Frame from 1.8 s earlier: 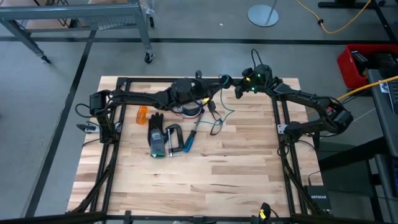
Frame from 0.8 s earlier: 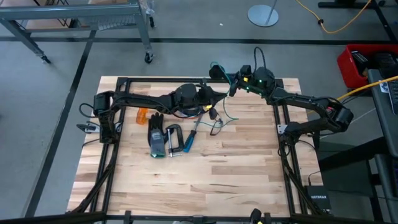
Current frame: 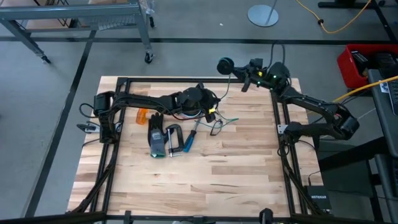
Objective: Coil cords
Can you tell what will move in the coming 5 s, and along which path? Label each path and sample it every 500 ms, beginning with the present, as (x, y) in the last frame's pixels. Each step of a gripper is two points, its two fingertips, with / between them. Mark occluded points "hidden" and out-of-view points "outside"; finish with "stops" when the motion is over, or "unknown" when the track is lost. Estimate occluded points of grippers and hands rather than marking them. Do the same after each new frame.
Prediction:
black wire spool: (225, 66) (236, 73) (237, 91) (235, 91) (230, 93) (226, 97) (222, 89) (218, 78) (220, 77) (223, 75) (225, 70)
robot's left gripper: (220, 100)/(220, 100) (214, 100)/(214, 100) (212, 94)/(212, 94) (216, 88)/(216, 88) (217, 88)/(217, 88) (215, 86)/(215, 86) (221, 90)/(221, 90) (221, 95)/(221, 95) (216, 96)/(216, 96) stops
robot's right gripper: (230, 68)/(230, 68) (241, 75)/(241, 75) (242, 92)/(242, 92) (246, 92)/(246, 92) (235, 93)/(235, 93) (234, 98)/(234, 98) (228, 91)/(228, 91) (222, 77)/(222, 77) (227, 77)/(227, 77) (230, 75)/(230, 75) (231, 71)/(231, 71)

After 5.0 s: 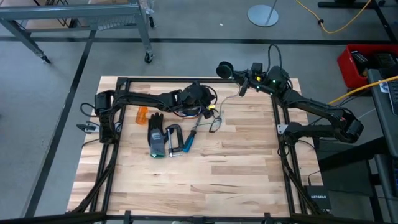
black wire spool: (225, 70) (226, 72) (228, 74) (228, 76) (226, 81) (226, 83) (226, 85) (228, 84) (228, 83) (228, 78) (232, 81)
robot's left gripper: (215, 96)/(215, 97) (218, 99)/(219, 101) (227, 97)/(229, 102) (227, 95)/(230, 100) (229, 98)/(231, 104) (230, 99)/(231, 104) (229, 97)/(231, 102) (228, 96)/(230, 102) (228, 98)/(229, 100) (227, 101)/(227, 102) (214, 97)/(214, 97)
robot's right gripper: (231, 71)/(231, 71) (231, 70)/(231, 70) (235, 73)/(235, 73) (234, 76)/(234, 76) (230, 81)/(230, 81) (230, 83)/(230, 83) (230, 84)/(230, 84) (231, 83)/(231, 83) (231, 83)/(231, 83) (232, 78)/(232, 78) (237, 79)/(237, 79)

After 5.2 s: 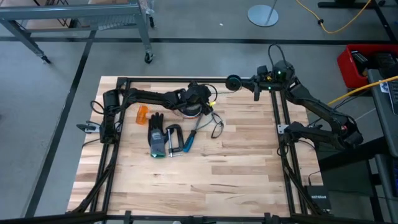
black wire spool: (233, 83) (236, 88) (239, 94) (236, 93) (228, 87) (222, 80) (221, 74) (229, 86) (231, 96) (226, 96) (220, 93)
green wire: (212, 107) (211, 99) (210, 91) (211, 92) (211, 97) (212, 101) stops
robot's left gripper: (210, 94)/(210, 94) (207, 87)/(207, 87) (206, 81)/(206, 81) (211, 75)/(211, 75) (217, 83)/(217, 83) (220, 96)/(220, 96) (211, 101)/(211, 101) (209, 99)/(209, 99) (212, 90)/(212, 90) (213, 90)/(213, 90) (217, 93)/(217, 93)
robot's right gripper: (238, 84)/(238, 84) (242, 92)/(242, 92) (246, 95)/(246, 95) (246, 97)/(246, 97) (233, 92)/(233, 92) (225, 79)/(225, 79) (227, 74)/(227, 74) (235, 86)/(235, 86) (238, 97)/(238, 97) (233, 94)/(233, 94) (223, 91)/(223, 91)

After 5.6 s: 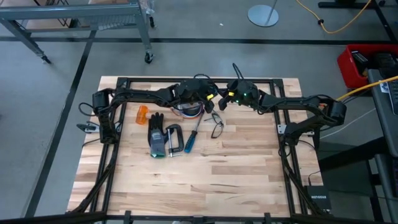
black wire spool: (213, 90) (211, 84) (210, 80) (210, 78) (210, 78) (212, 81) (220, 89) (225, 95) (227, 99) (222, 100) (213, 93)
robot's left gripper: (217, 95)/(217, 95) (217, 96)/(218, 97) (217, 97)/(218, 99) (217, 99)/(218, 101) (217, 100)/(218, 103) (216, 103)/(216, 103) (208, 101)/(208, 101) (207, 98)/(207, 98) (207, 95)/(207, 95) (213, 96)/(213, 96) (215, 101)/(215, 101)
robot's right gripper: (217, 90)/(217, 90) (217, 84)/(217, 84) (216, 81)/(216, 81) (216, 80)/(216, 80) (215, 79)/(215, 79) (216, 79)/(216, 79) (225, 85)/(225, 85) (232, 97)/(232, 97) (233, 102)/(233, 102) (228, 100)/(228, 100) (218, 94)/(218, 94)

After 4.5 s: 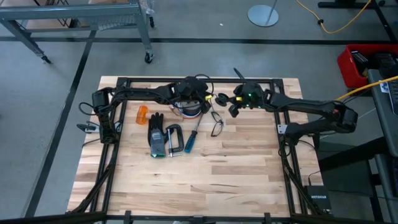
black wire spool: (222, 100) (213, 93) (209, 89) (208, 85) stops
green wire: (212, 106) (213, 106) (214, 105) (215, 100) (216, 94) (217, 93) (220, 96) stops
robot's left gripper: (213, 96)/(213, 96) (215, 101)/(215, 101) (215, 99)/(215, 99) (215, 98)/(215, 99) (214, 99)/(214, 101) (212, 101)/(212, 102) (212, 102)/(212, 103) (212, 106)/(213, 109) (213, 109)/(215, 112) (218, 107)/(220, 110) (219, 110)/(220, 114)
robot's right gripper: (228, 100)/(228, 100) (218, 94)/(218, 94) (215, 88)/(215, 88) (215, 85)/(215, 85) stops

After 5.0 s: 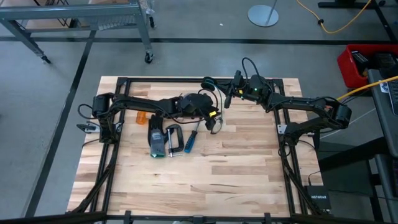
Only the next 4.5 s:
black wire spool: (209, 84) (209, 87) (209, 86) (209, 84) (209, 83) (209, 84) (215, 93) (219, 100) (218, 101) (215, 101)
green wire: (221, 98) (221, 100) (221, 99) (220, 98) (220, 98) (217, 96) (211, 100) stops
robot's left gripper: (219, 110)/(220, 114) (218, 112)/(219, 115) (220, 110)/(221, 114) (220, 110)/(222, 113) (220, 111)/(221, 112) (212, 109)/(213, 109) (204, 104)/(204, 104) (203, 100)/(203, 100) (210, 100)/(210, 100) (213, 100)/(213, 100)
robot's right gripper: (215, 84)/(215, 84) (215, 86)/(215, 86) (215, 85)/(215, 85) (215, 83)/(215, 83) (215, 82)/(215, 82) (215, 83)/(215, 83) (221, 92)/(221, 92) (226, 102)/(226, 102) (225, 103)/(225, 103) (220, 101)/(220, 101)

